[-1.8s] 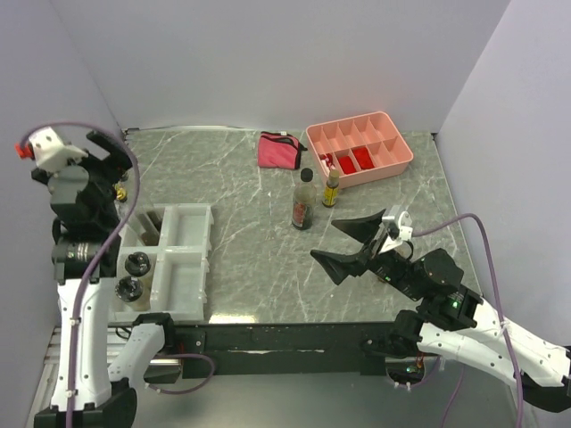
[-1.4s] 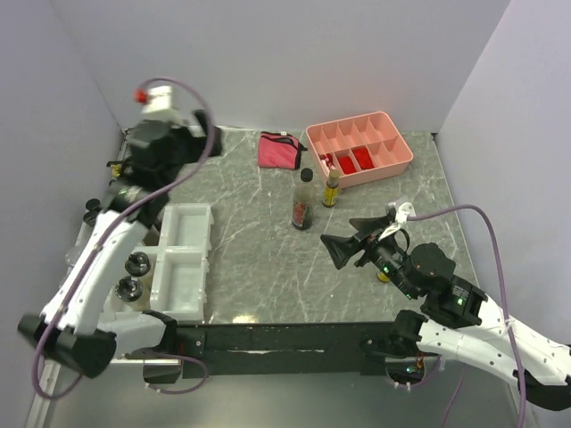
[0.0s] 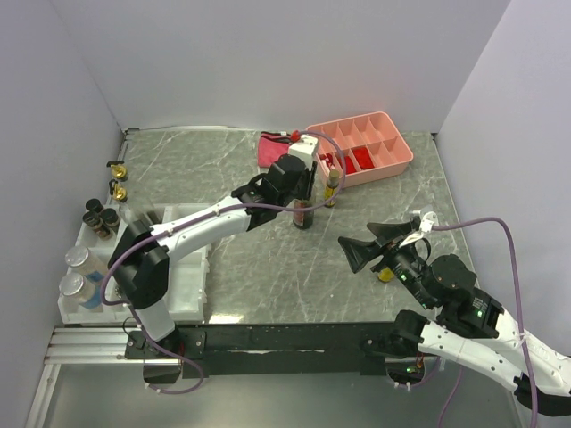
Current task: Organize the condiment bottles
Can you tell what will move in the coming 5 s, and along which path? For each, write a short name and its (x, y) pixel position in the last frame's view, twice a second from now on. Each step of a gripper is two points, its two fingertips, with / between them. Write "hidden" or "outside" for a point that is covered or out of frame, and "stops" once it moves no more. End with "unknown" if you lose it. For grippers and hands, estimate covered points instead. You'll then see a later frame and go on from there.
tall black-capped sauce bottle: (304, 202) (275, 194) (202, 170) (183, 203) (185, 209) stops
small yellow-label bottle: (388, 268) (388, 268) (388, 268) (388, 268) (388, 268) (388, 268) (388, 268) (388, 268) (388, 268) (387, 267) (374, 261)
robot's left gripper: (303, 176)/(312, 180) (276, 171)/(286, 174) (195, 148)/(206, 147) (173, 180)/(184, 178) (174, 189)/(185, 186) (161, 187)/(192, 178) (169, 161)/(203, 155) (253, 175)/(281, 187) (261, 195)/(287, 207) (257, 194)/(284, 205) (241, 184)/(270, 183)
robot's right gripper: (339, 236)/(366, 224) (335, 237)/(363, 224) (331, 237)/(358, 223) (326, 238)/(353, 223) (322, 239)/(349, 224) (320, 241)/(346, 228) (314, 249)/(345, 244) (363, 229)/(387, 240) (396, 234)/(417, 249) (396, 248)/(408, 256) (383, 242)/(393, 247)

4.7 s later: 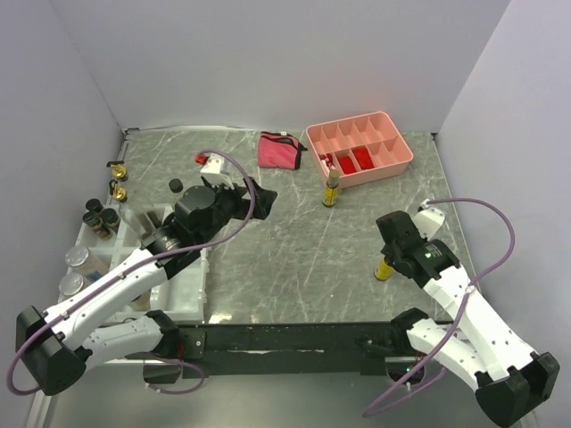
small yellow-label bottle: (386, 267) (354, 258) (293, 259) (277, 267) (277, 267) (277, 267) (277, 267) (276, 266) hidden hidden hidden
robot's left gripper: (247, 189)/(275, 192) (231, 178)/(260, 176) (189, 179)/(217, 175) (184, 183)/(213, 180) (205, 185)/(237, 182) (259, 227)/(287, 234) (272, 246)/(296, 253) (269, 253)/(286, 257) (260, 251)/(269, 251) (227, 236)/(236, 232) (179, 226)/(187, 220)
robot's right gripper: (394, 247)/(404, 253) (361, 238)/(371, 240) (283, 244)/(293, 241) (258, 249)/(288, 237) (280, 242)/(311, 232) (322, 239)/(351, 235) (331, 238)/(362, 236) (330, 238)/(361, 237) (326, 241)/(357, 239) stops

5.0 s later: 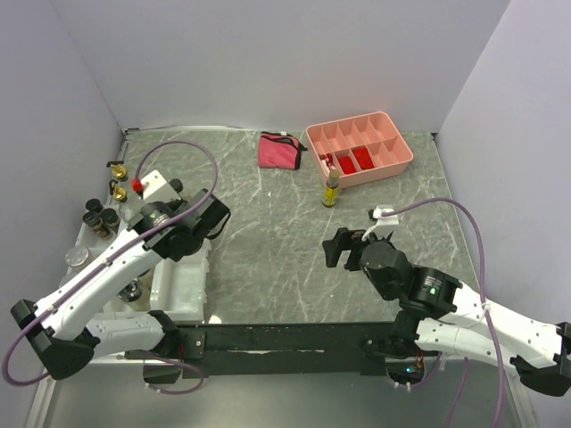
small yellow-label bottle: hidden hidden hidden (177, 253) (179, 261) (187, 262) stops
robot's left gripper: (179, 226)/(187, 220) (164, 236)/(172, 230) (163, 239)/(172, 234) (161, 243)/(170, 237) (169, 249)/(177, 244) (174, 251)/(183, 246) (162, 253)/(192, 235) (189, 225)/(222, 215) (226, 217)/(254, 222) (226, 219)/(253, 227) (225, 218)/(251, 227)
robot's right gripper: (326, 242)/(356, 239) (325, 243)/(356, 240) (324, 244)/(355, 242) (322, 245)/(353, 242) (322, 245)/(353, 242) (324, 244)/(355, 241) (324, 245)/(354, 243) (337, 206)/(368, 211) (336, 176)/(358, 180) (328, 172)/(345, 173) (328, 180)/(337, 180)

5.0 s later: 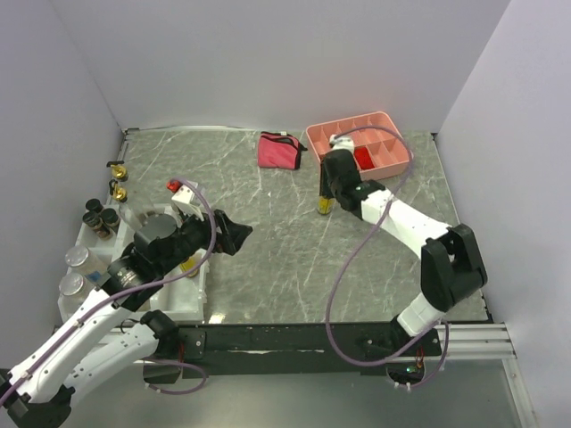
small yellow-label bottle: (327, 197) (297, 246) (282, 268) (282, 268) (282, 268) (282, 268) (283, 269) (257, 253) (230, 254) (201, 260) (188, 265)
robot's left gripper: (224, 218)/(251, 227) (218, 216)/(246, 223) (211, 213)/(240, 218) (214, 214)/(243, 219) (241, 227)/(269, 230) (269, 247)/(294, 253) (279, 256)/(287, 258) (251, 244)/(261, 245) (217, 246)/(228, 244) (187, 248)/(197, 244) (176, 252)/(186, 249)
robot's right gripper: (324, 185)/(334, 184) (288, 245)/(297, 240) (279, 265)/(293, 257) (271, 261)/(301, 247) (309, 254)/(341, 247) (323, 249)/(355, 245) stops

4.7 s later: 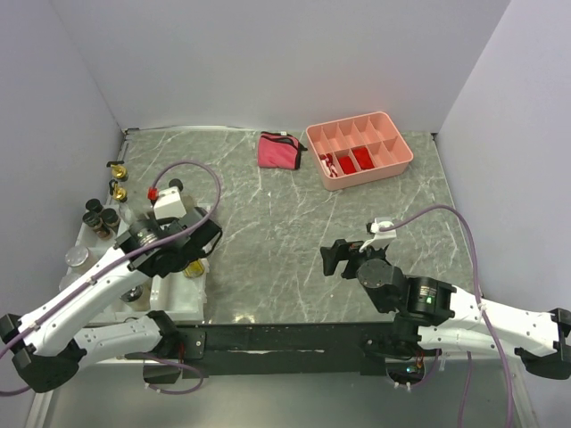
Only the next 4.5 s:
small yellow-label bottle: (189, 262) (188, 267) (186, 271) (185, 275) stops
robot's left gripper: (182, 250)/(192, 247) (178, 254)/(188, 250) (176, 259)/(186, 255) (175, 265)/(184, 260) (173, 266)/(182, 261) (173, 267)/(182, 260) (168, 268)/(186, 255) (168, 235)/(200, 216) (226, 198)/(254, 203) (251, 224)/(272, 236)
robot's right gripper: (323, 247)/(354, 243) (325, 246)/(356, 242) (325, 246)/(357, 241) (327, 244)/(359, 240) (328, 244)/(360, 240) (331, 244)/(362, 241) (332, 244)/(364, 241) (326, 249)/(356, 244) (315, 242)/(345, 241) (339, 234)/(366, 236)

